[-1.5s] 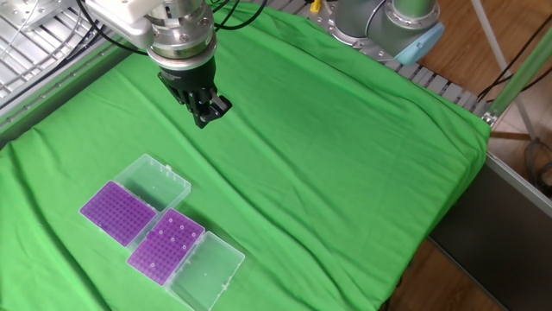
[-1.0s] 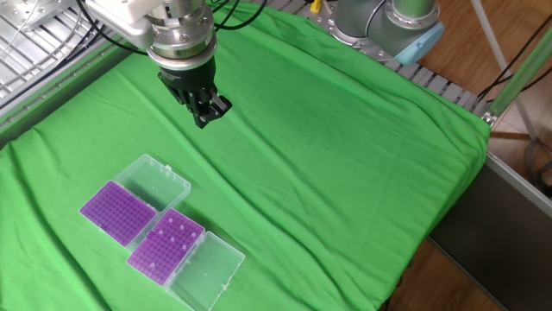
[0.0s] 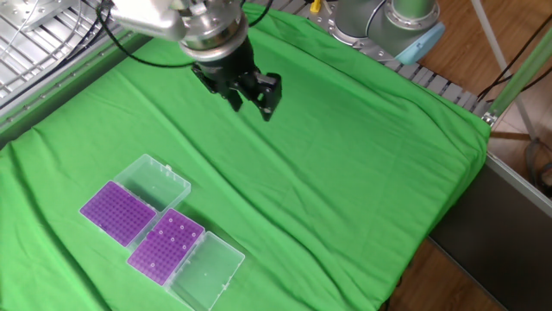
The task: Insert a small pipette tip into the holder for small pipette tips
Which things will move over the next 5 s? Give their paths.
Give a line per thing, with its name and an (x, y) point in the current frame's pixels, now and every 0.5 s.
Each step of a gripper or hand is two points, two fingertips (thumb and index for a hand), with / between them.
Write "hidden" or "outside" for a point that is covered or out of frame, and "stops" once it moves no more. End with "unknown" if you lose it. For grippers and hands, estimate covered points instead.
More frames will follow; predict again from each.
gripper: (268, 112)/(241, 104) (233, 102)/(207, 94) (191, 91)/(169, 84) (177, 85)/(159, 79) (163, 80)/(163, 79) (160, 92)/(142, 84) (158, 83)/(157, 83) (168, 94)/(167, 94) (165, 113)/(164, 113) (167, 117)/(166, 116) (184, 110)/(164, 103)

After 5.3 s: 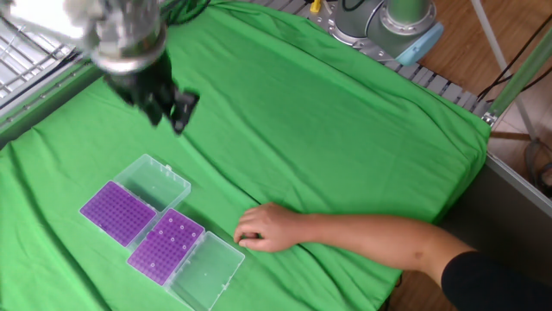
human hand: (241, 244)/(235, 240) (241, 244)/(235, 240) (241, 245)/(235, 242) (241, 252)/(235, 250) (241, 259)/(234, 258) stops
gripper: (182, 123)/(160, 115) (174, 168)/(152, 160) (172, 188)/(152, 179) (177, 187)/(157, 179) (171, 202)/(154, 195) (172, 210)/(157, 204) (172, 219)/(159, 213) (172, 222)/(160, 217) (172, 224)/(161, 219) (171, 223)/(162, 219) (168, 224)/(166, 223)

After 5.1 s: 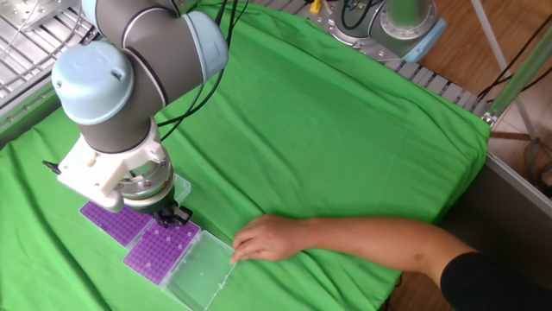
small clear pipette tip: (166, 219) (165, 219) (162, 216) (146, 209) (119, 205) (104, 209) (101, 209) (105, 206) (105, 201) (104, 197) (106, 194)
gripper: (168, 224)/(167, 223) (166, 219)/(166, 219) (163, 214)/(163, 213) (151, 206)/(151, 206) (124, 202)/(123, 201) (106, 207)/(106, 206) (102, 208)/(102, 208) (106, 206)/(106, 206) (106, 200)/(106, 200) (105, 195)/(105, 195) (106, 192)/(105, 192)

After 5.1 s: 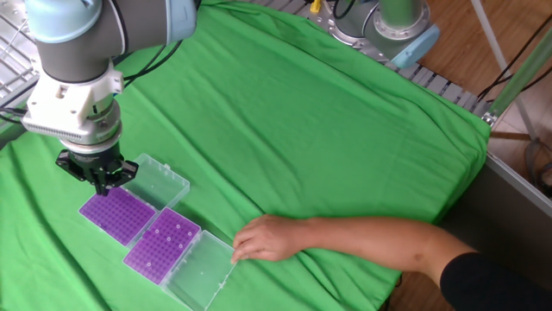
gripper: (106, 191)/(105, 191) (108, 191)/(107, 190) (109, 191)/(108, 191) (113, 192)/(103, 190) (116, 191)/(104, 190) (139, 196)/(127, 194) (173, 213)/(162, 209) (186, 222)/(175, 217) (187, 227)/(176, 221) stops

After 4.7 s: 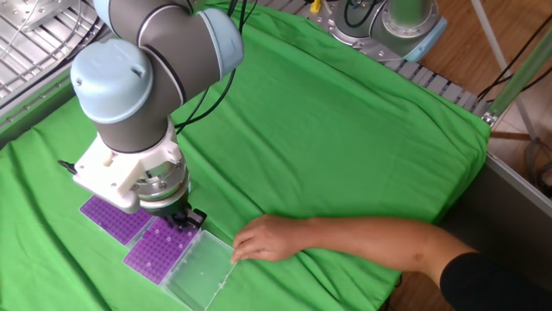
small clear pipette tip: (179, 226) (179, 226) (179, 226) (177, 228) (176, 228) (172, 224) (157, 215) (130, 207) (103, 203) stops
gripper: (185, 229)/(175, 223) (184, 230)/(174, 225) (183, 231)/(175, 226) (181, 230)/(177, 228) (177, 230)/(177, 230) (174, 222)/(174, 222) (163, 213)/(163, 213) (133, 206)/(133, 206) (107, 202)/(106, 202) (99, 199)/(98, 199) (100, 197)/(99, 197)

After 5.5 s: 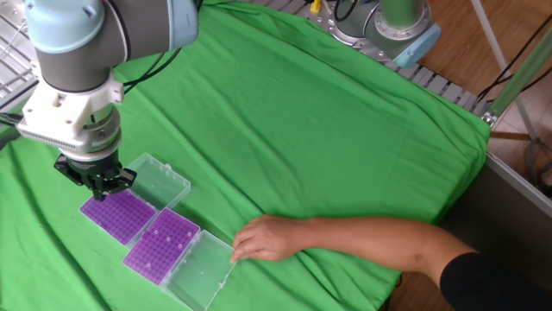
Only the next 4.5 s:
gripper: (103, 196)/(103, 196) (106, 196)/(105, 196) (107, 195)/(106, 195) (108, 193)/(108, 193) (108, 195)/(108, 195) (116, 196)/(108, 194) (118, 194)/(109, 192) (115, 191)/(105, 189) stops

